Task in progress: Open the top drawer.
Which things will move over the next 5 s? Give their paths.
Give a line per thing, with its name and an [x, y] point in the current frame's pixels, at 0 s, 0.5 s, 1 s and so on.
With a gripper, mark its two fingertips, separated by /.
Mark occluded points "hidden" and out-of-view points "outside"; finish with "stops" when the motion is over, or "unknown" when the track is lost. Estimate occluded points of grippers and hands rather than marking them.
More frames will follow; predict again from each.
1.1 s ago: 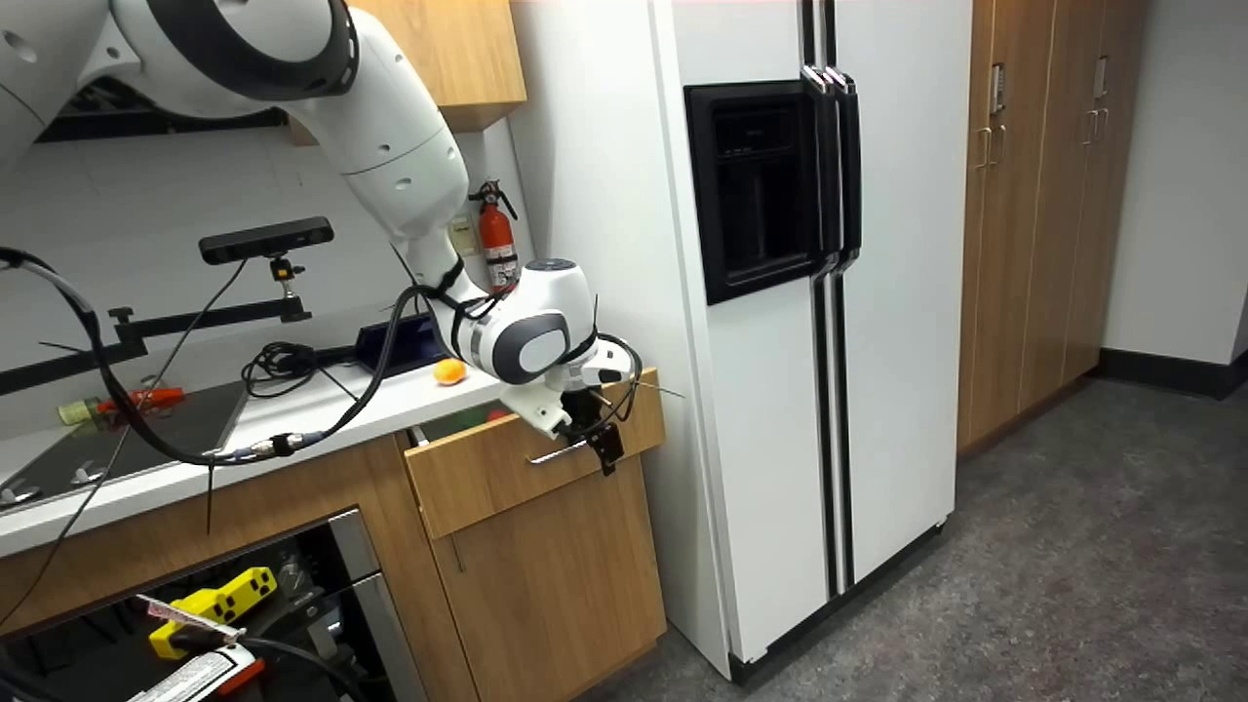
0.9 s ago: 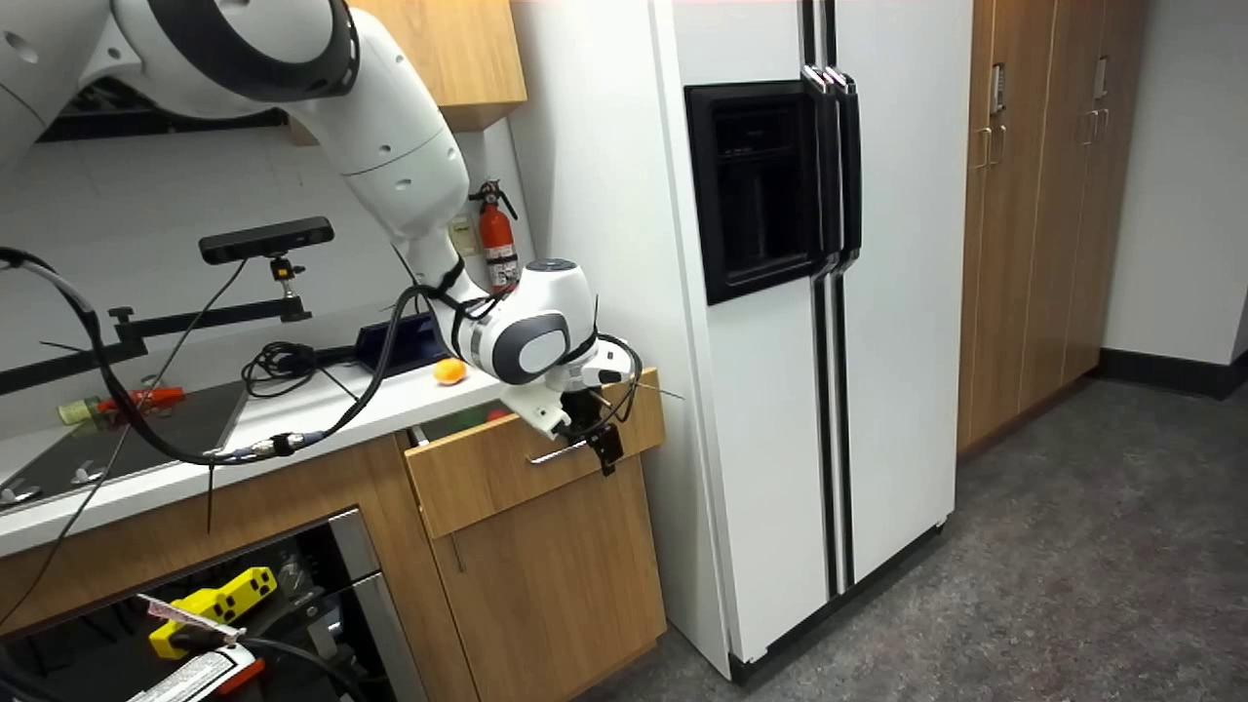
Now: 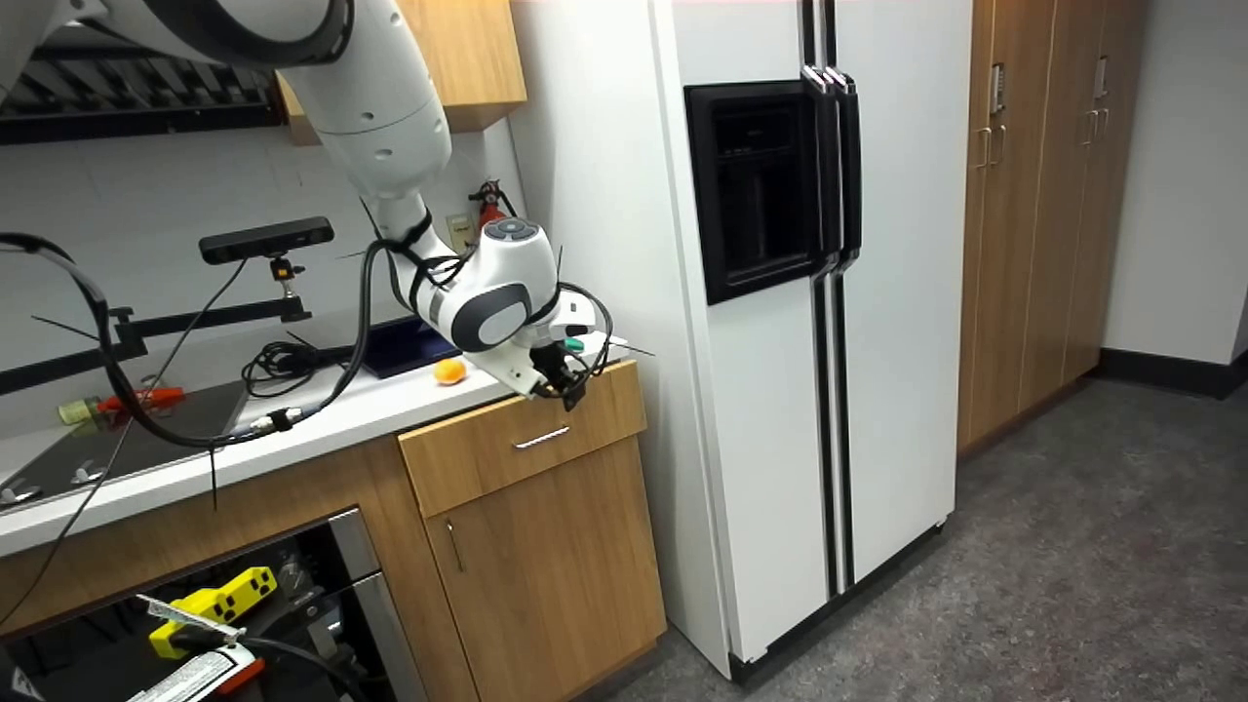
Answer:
wooden drawer with metal handle: [523, 435] [523, 435] [523, 435] [523, 435] [524, 437] [537, 449] [550, 461] [555, 465] stops
gripper: [570, 405]/[541, 387] [556, 403]/[549, 398] [536, 386]/[535, 386] [527, 385]/[527, 385] [531, 389]/[530, 388] [564, 399]/[564, 399] [622, 481]/[622, 481] [613, 462]/[612, 461] [601, 409]/[601, 409] [554, 389]/[553, 389] [570, 416]/[570, 416]

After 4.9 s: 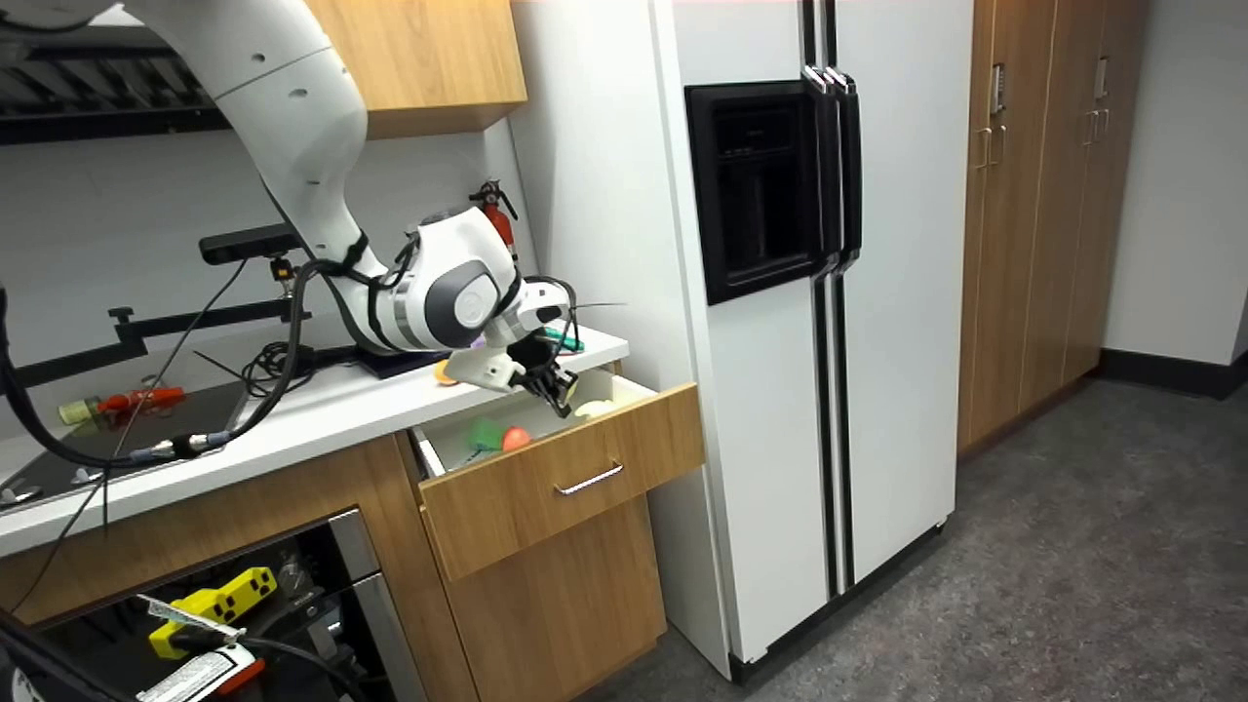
wooden drawer with metal handle: [558, 466] [565, 475] [585, 495] [605, 517] [614, 525] stops
gripper: [563, 410]/[562, 410] [607, 435]/[607, 435] [654, 457]/[654, 456] [680, 485]/[680, 484] [688, 491]/[688, 491] [683, 481]/[683, 481] [646, 419]/[645, 419] [597, 381]/[596, 381] [573, 368]/[547, 366] [575, 364]/[530, 363] [579, 364]/[533, 364]

